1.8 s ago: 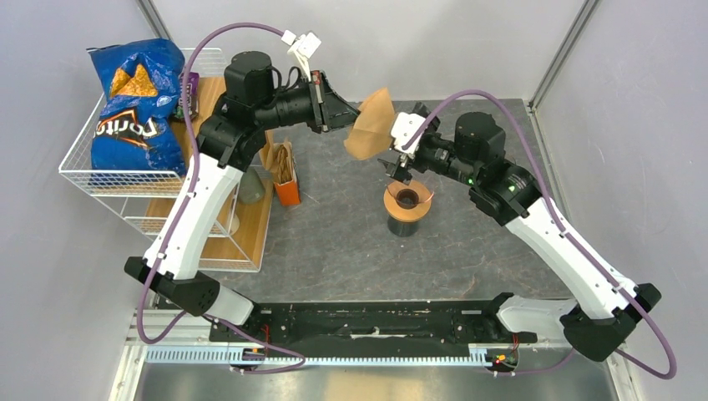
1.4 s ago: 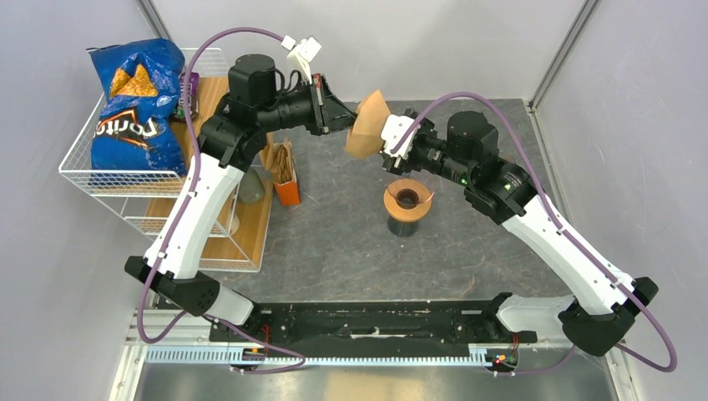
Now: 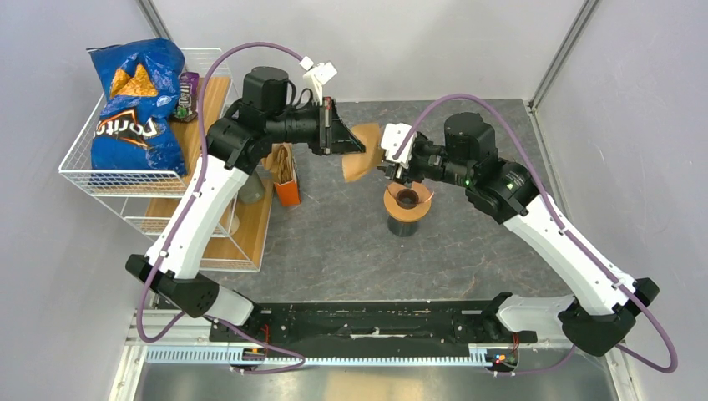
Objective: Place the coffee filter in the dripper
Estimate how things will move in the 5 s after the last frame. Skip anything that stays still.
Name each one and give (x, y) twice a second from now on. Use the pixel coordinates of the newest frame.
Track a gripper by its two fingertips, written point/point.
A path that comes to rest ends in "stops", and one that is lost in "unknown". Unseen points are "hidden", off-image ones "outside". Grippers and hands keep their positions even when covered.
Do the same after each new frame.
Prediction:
brown paper coffee filter: (362, 152) (363, 150) (363, 148) (363, 148) (367, 149) (372, 149) (377, 156) (386, 170) (386, 180) stops
robot's left gripper: (365, 148)/(365, 148) (368, 151)/(368, 151) (368, 146)/(368, 146) (366, 145)/(366, 145) (362, 151)/(366, 145) (319, 129)/(327, 131) (345, 147)/(348, 174) (346, 158)/(349, 181) (363, 174)/(362, 197) (370, 192)/(370, 192) (372, 189)/(372, 189)
robot's right gripper: (378, 166)/(385, 143) (373, 176)/(383, 136) (372, 172)/(382, 133) (373, 158)/(379, 134) (378, 154)/(378, 154) (386, 152)/(386, 152) (379, 173)/(379, 173) (393, 186)/(393, 186) (393, 196)/(393, 196) (392, 205)/(394, 193) (405, 209)/(414, 183)

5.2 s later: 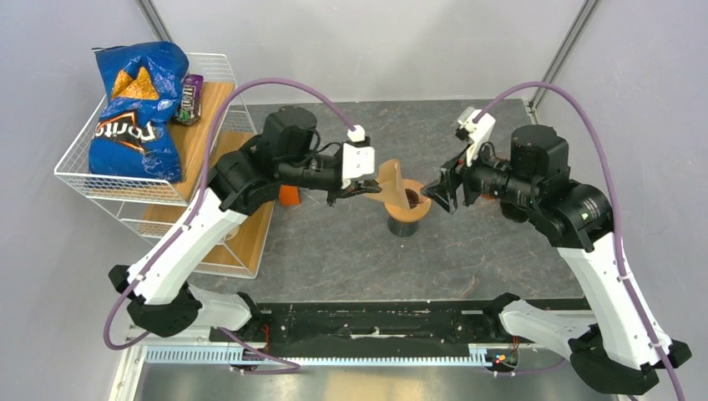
brown paper coffee filter: (389, 185) (398, 153) (404, 168) (409, 183) stops
robot's left gripper: (381, 189)/(381, 189) (396, 167)/(396, 167) (406, 180)/(406, 180) (405, 194)/(403, 200) (389, 166)/(389, 186) (369, 157)/(388, 170) (373, 176)/(394, 183) (376, 180)/(397, 187) (377, 183)/(398, 190) (384, 166)/(406, 174) (343, 134)/(367, 137)
robot's right gripper: (422, 189)/(440, 167) (445, 141)/(474, 138) (447, 138)/(474, 138) (441, 156)/(466, 155) (436, 160)/(460, 160) (427, 178)/(451, 174) (418, 184)/(442, 179) (420, 194)/(444, 186) (419, 197)/(443, 188) (414, 185)/(437, 175) (435, 200)/(456, 178)

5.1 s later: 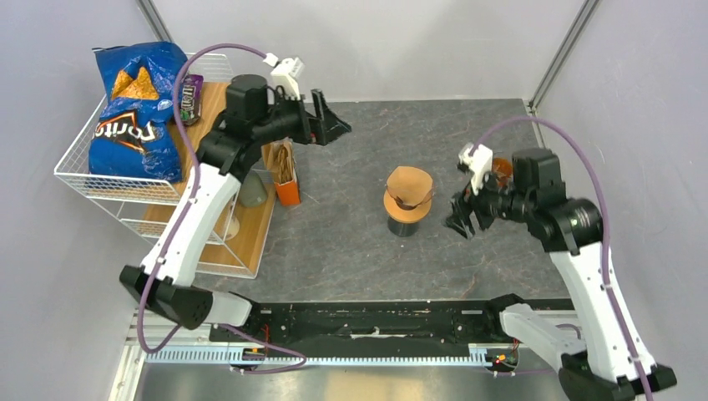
brown paper coffee filter: (409, 186) (409, 186) (409, 186) (409, 186) (409, 186) (409, 184) (412, 172) (414, 147) (424, 124) stops
wood-collared dripper on dark base: (406, 207) (406, 207) (406, 207) (406, 207) (406, 207) (407, 205) (409, 194) (411, 168) (420, 146) stops
robot's left gripper: (327, 124)/(350, 127) (310, 141)/(334, 139) (306, 144)/(330, 142) (305, 144)/(328, 142) (306, 147)/(327, 144) (306, 147)/(327, 144) (306, 147)/(327, 144) (306, 148)/(327, 145) (307, 149)/(328, 145) (308, 150)/(329, 146) (312, 156)/(331, 153)
robot's right gripper: (442, 220)/(458, 199) (439, 251)/(441, 246) (443, 270)/(440, 263) (425, 248)/(419, 243) (417, 239)/(404, 228) (413, 235)/(402, 228) (417, 223)/(406, 215) (416, 198)/(406, 190) (418, 173)/(408, 165) (400, 185)/(390, 175) (443, 197)/(444, 179)

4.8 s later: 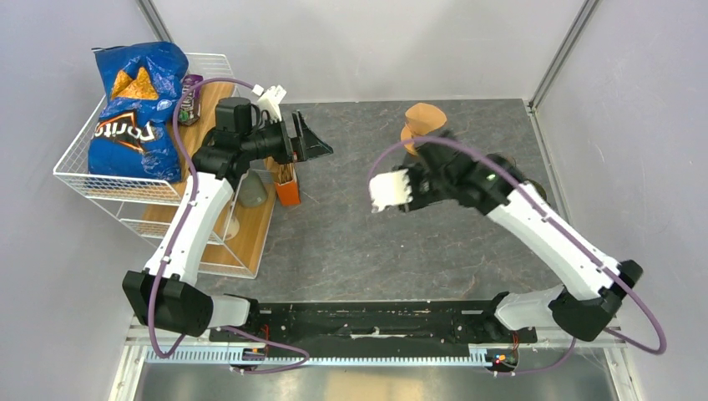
amber glass carafe: hidden hidden hidden (490, 181) (480, 189) (471, 200) (465, 218) (464, 224) (463, 223) (462, 221) (457, 215)
robot's right gripper: (416, 192)/(413, 175) (502, 165)/(513, 152) (526, 154)/(536, 154) (512, 160)/(522, 165) (489, 174)/(498, 181) (467, 178)/(481, 189) (464, 199)/(478, 210) (483, 161)/(497, 163) (502, 235)/(504, 215) (478, 244)/(476, 226) (476, 242)/(474, 226)

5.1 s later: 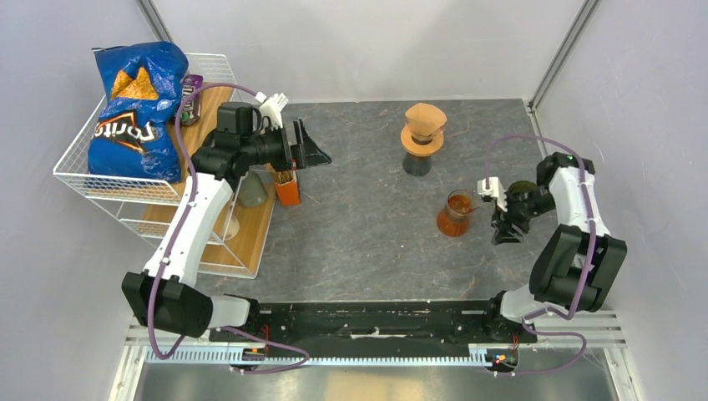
amber glass carafe: (456, 214) (456, 214) (438, 222) (418, 222) stops
dark green dripper with handle: (524, 202) (524, 202) (524, 202) (524, 202) (524, 202) (524, 202) (524, 202) (523, 202) (516, 203) (509, 204) (506, 203)
robot's left gripper: (309, 162)/(329, 159) (308, 165)/(328, 162) (308, 166)/(328, 164) (309, 166)/(329, 164) (312, 165)/(331, 165) (315, 169)/(333, 173) (316, 169)/(333, 175) (317, 166)/(334, 171) stops
robot's right gripper: (491, 242)/(490, 226) (480, 223)/(478, 205) (452, 227)/(447, 210) (437, 225)/(434, 203) (511, 171)/(526, 160) (545, 196)/(560, 185) (550, 205)/(557, 191) (556, 211)/(558, 195) (545, 220)/(545, 206) (543, 214)/(545, 197) (529, 210)/(530, 190)

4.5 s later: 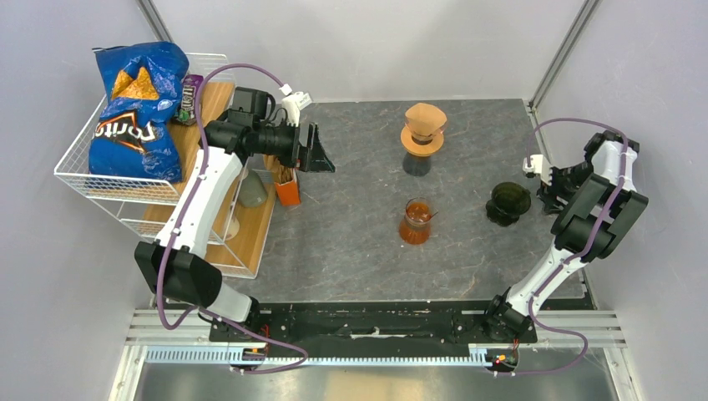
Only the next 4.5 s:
dark green dripper with handle: (509, 204) (506, 203) (503, 202) (503, 202) (503, 202) (496, 201) (491, 199) (488, 197) (492, 189) (476, 175)
robot's right gripper: (542, 213)/(544, 196) (528, 209)/(529, 190) (525, 207)/(526, 189) (531, 200)/(532, 180) (528, 197)/(528, 177) (516, 203)/(515, 183) (510, 206)/(508, 191) (508, 200)/(507, 196) (512, 193)/(512, 190) (509, 177)/(509, 173)

